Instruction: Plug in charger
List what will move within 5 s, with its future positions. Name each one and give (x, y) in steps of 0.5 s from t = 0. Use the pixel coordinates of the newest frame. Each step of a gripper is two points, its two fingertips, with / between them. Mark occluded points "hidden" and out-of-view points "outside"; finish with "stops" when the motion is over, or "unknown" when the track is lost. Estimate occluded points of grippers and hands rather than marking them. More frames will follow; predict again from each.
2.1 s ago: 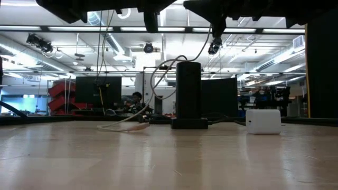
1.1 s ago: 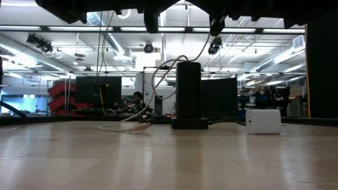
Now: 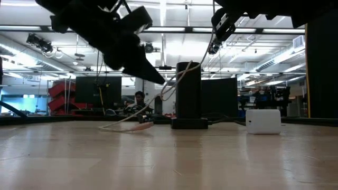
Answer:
pink charging cable: (164, 87) (164, 87) (164, 82) (151, 59) (133, 55) (137, 75) (137, 85) (136, 95) (136, 101) (136, 103) (130, 100)
robot's left gripper: (161, 79)/(163, 81) (169, 94)/(172, 99) (168, 87)/(169, 87) (148, 43)/(148, 43) (115, 26)/(115, 26) (109, 72)/(109, 73) (110, 68)/(113, 74) (121, 63)/(122, 76) (92, 91)/(88, 101) (162, 24)/(160, 13) (164, 15)/(160, 2)
robot's right gripper: outside outside outside outside (222, 48)/(222, 48) (237, 86)/(237, 86) (233, 89)/(233, 89) (235, 92)/(235, 92) (231, 91)/(231, 91) (225, 72)/(225, 72) (206, 64)/(206, 64)

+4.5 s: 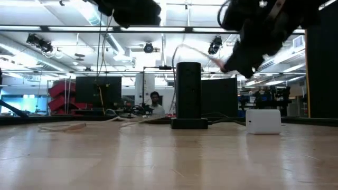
pink charging cable: (136, 103) (130, 100) (122, 108) (121, 108) (121, 109) (122, 109) (123, 109) stops
robot's left gripper: (162, 24)/(160, 13) (164, 15)/(160, 2) (158, 56)/(150, 49) (159, 62)/(155, 58) (164, 71)/(162, 66) (162, 72)/(161, 70) stops
robot's right gripper: (225, 72)/(225, 72) (206, 64)/(206, 64) (170, 69)/(170, 69) (168, 67)/(168, 67) (167, 65)/(167, 65) (167, 65)/(167, 65) (168, 66)/(168, 66) (186, 47)/(184, 51) (242, 87)/(234, 89) (270, 110)/(258, 110) (274, 134)/(263, 132)

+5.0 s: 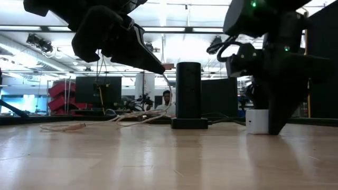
pink charging cable: (124, 107) (124, 107) (124, 107) (124, 106) (126, 103) (128, 100) (130, 97) (143, 98) stops
white charger block: (263, 121) (263, 121) (263, 121) (263, 121) (243, 98) (224, 74) (204, 51) (205, 74) (209, 70) (201, 70) (201, 70)
robot's left gripper: (163, 70)/(163, 70) (163, 71)/(163, 71) (163, 71)/(163, 71) (165, 68)/(165, 68) (165, 68)/(165, 68) (169, 60)/(169, 60) (168, 50)/(168, 50) (178, 63)/(178, 63) (178, 67)/(178, 67) stops
robot's right gripper: (274, 134)/(263, 132) (268, 143)/(259, 143) (280, 133)/(270, 133) (273, 127)/(263, 132) (263, 132)/(257, 135) (243, 83)/(238, 91) (199, 51)/(197, 60) (200, 79)/(199, 85) (203, 74)/(201, 81) (194, 74)/(193, 80) (191, 73)/(190, 79)

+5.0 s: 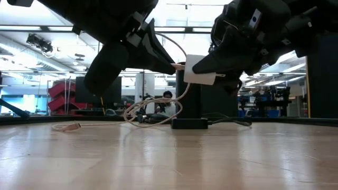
pink charging cable: (142, 99) (142, 99) (142, 98) (142, 97) (142, 92) (143, 85) (147, 80) (151, 75) (153, 75) (148, 75) (122, 79)
white charger block: (201, 70) (199, 70) (198, 68) (200, 63) (195, 56) (188, 49) hidden hidden hidden hidden hidden
robot's left gripper: (177, 68)/(177, 68) (177, 69)/(177, 69) (177, 66)/(177, 66) (181, 61)/(181, 61) (179, 56)/(178, 60) outside (127, 0)/outside (134, 51)/(134, 49) (143, 60)/(143, 59) (139, 66)/(139, 66) (113, 75)/(113, 75)
robot's right gripper: (191, 73)/(190, 79) (189, 73)/(189, 80) (188, 70)/(188, 78) (187, 63)/(186, 71) (184, 59)/(183, 67) (181, 26)/(179, 37) outside outside outside outside outside

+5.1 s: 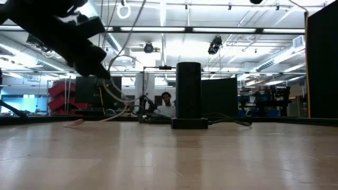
pink charging cable: (116, 80) (124, 79) (128, 82) (132, 84) (134, 86) (135, 86) (140, 85) (147, 85) (147, 85) (147, 85) (144, 84)
white charger block: hidden (250, 12) (226, 12) (201, 12) (183, 9) (177, 9) (177, 15) (178, 14) (180, 14) (181, 13) (173, 4)
robot's left gripper: (108, 78)/(108, 78) (104, 85)/(105, 85) (129, 51)/(132, 47) (158, 32)/(160, 22) (168, 22)/(171, 19) (170, 17)/(172, 15) (175, 5)/(177, 8) (181, 11)/(182, 17) (182, 9)/(182, 12) (182, 6)/(182, 8) outside
robot's right gripper: outside (240, 15)/(237, 25) (208, 24)/(207, 33) outside/(188, 4) (179, 8)/(176, 19) (170, 1)/(168, 12) (172, 12)/(169, 23) (173, 12)/(171, 23) (174, 12)/(172, 23) (174, 11)/(171, 22) outside/(173, 16)

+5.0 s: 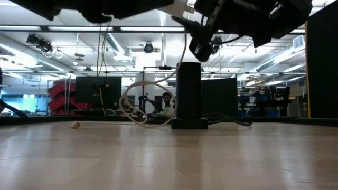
pink charging cable: (144, 84) (137, 84) (136, 85) (135, 86) (132, 86) (126, 85) (120, 83) (117, 84) (119, 91) (120, 95) (119, 95)
white charger block: (173, 4) (155, 1) (153, 9) (151, 18) (153, 21) (159, 16) (165, 11) (168, 13) (167, 25) (166, 32) (165, 32)
robot's left gripper: outside outside (151, 39)/(151, 25) (151, 29)/(151, 14) (154, 32)/(155, 17) (157, 32)/(157, 17) (152, 23)/outside (130, 60)/(128, 53) (113, 82)/(107, 75) (127, 25)/(115, 17) (145, 21)/(143, 26)
robot's right gripper: outside/(173, 16) outside/(174, 4) (185, 28)/(184, 29) (178, 24)/(180, 21) (146, 33)/(151, 28) (149, 32)/(152, 29) (161, 10)/(163, 10) (160, 12)/(162, 15) (160, 24)/(162, 28) (161, 36)/(163, 40) (160, 33)/(161, 38)

